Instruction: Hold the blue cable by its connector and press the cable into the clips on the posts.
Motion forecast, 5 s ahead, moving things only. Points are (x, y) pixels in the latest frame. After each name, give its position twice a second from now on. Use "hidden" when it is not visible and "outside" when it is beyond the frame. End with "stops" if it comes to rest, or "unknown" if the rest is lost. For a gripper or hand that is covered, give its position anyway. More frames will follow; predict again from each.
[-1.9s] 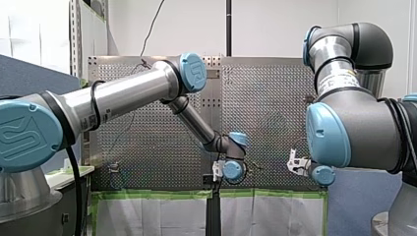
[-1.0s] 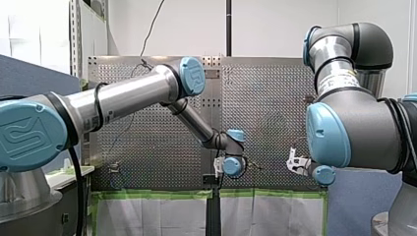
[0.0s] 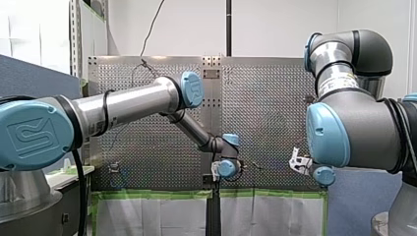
robot's left gripper: (240, 166) (238, 167) (237, 166) (237, 162) (235, 164) (248, 162) (257, 167) (260, 167) (260, 169) (259, 170) (261, 155)
robot's right gripper: (306, 162) (305, 158) (303, 164) (301, 162) (299, 160) (297, 161) stops

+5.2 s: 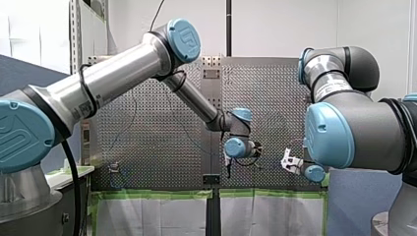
robot's left gripper: (258, 150) (251, 141) (247, 133) (239, 126) (232, 118) (221, 107) (210, 97) (205, 123) (201, 131) stops
robot's right gripper: (295, 163) (294, 163) (293, 163) (292, 163) (291, 163) (290, 163) (289, 155) (282, 143) (281, 135) stops

